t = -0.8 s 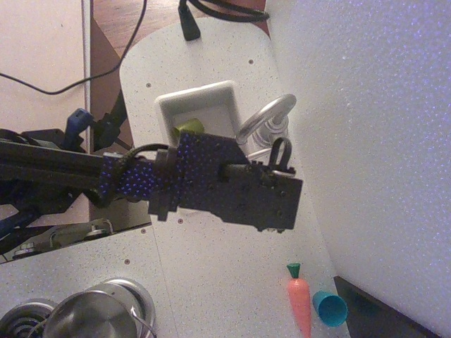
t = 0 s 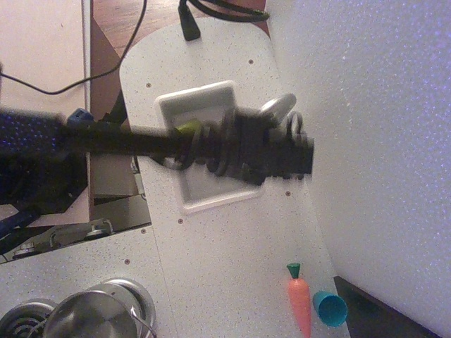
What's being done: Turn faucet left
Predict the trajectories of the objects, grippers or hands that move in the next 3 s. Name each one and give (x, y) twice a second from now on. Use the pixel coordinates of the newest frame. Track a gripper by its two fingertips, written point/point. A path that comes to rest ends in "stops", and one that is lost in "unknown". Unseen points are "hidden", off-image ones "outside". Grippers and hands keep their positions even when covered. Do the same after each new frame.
silver faucet: (269, 119) (273, 108) (277, 97) stops
black robot gripper: (220, 144)/(247, 170) (210, 119)/(240, 139) (200, 94)/(233, 109) (200, 99)/(233, 116) (190, 99)/(223, 111) (203, 152)/(230, 176) (205, 163)/(232, 189)

